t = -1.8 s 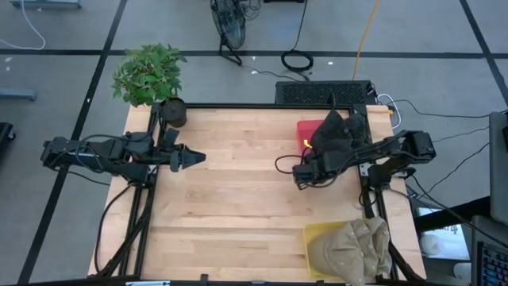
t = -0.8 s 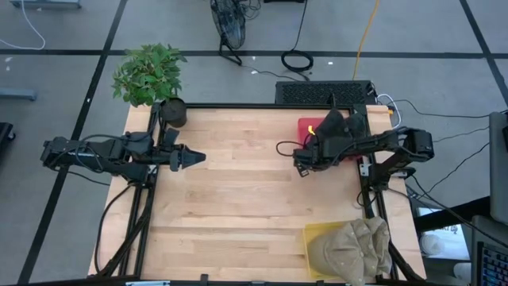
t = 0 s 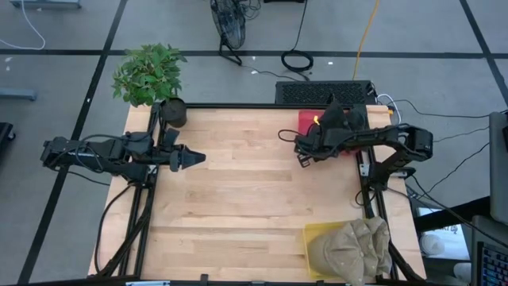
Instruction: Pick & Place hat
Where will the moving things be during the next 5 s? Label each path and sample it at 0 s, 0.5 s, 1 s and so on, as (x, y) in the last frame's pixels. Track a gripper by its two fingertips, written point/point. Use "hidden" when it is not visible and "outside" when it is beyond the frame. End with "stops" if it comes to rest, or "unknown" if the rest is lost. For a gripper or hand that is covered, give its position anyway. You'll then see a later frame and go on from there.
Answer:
red plastic bin: (329, 132) (329, 126) (328, 123) stops
robot's right gripper: (319, 151)/(319, 151) (321, 146)/(321, 146) (321, 141)/(321, 141) (320, 139)/(320, 139) (317, 125)/(317, 125) (338, 165)/(338, 165) (339, 198)/(339, 198) (354, 210)/(354, 210) (356, 216)/(356, 216) (355, 221)/(355, 221) (360, 201)/(360, 201)

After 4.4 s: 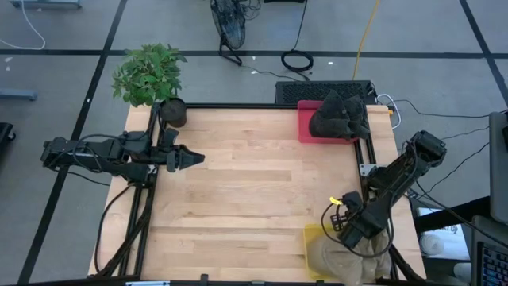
robot's left gripper: (206, 157)/(205, 159) (206, 157)/(205, 159) (207, 144)/(203, 145) (208, 201)/(208, 202) (198, 205)/(198, 205) (203, 186)/(203, 186) (197, 172)/(197, 172) (202, 164)/(202, 164) (201, 175)/(201, 175) (200, 180)/(200, 180) (204, 175)/(204, 175)
robot's right gripper: (355, 220)/(355, 220) (358, 211)/(358, 211) (332, 165)/(332, 165) (292, 159)/(292, 159) (293, 165)/(293, 165) (292, 161)/(292, 161) stops

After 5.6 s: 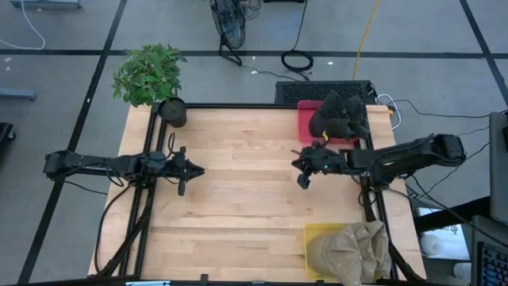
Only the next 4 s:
robot's right gripper: (290, 161)/(290, 161) (302, 160)/(302, 160) (303, 160)/(303, 160) (309, 159)/(309, 159) (314, 163)/(314, 163) stops

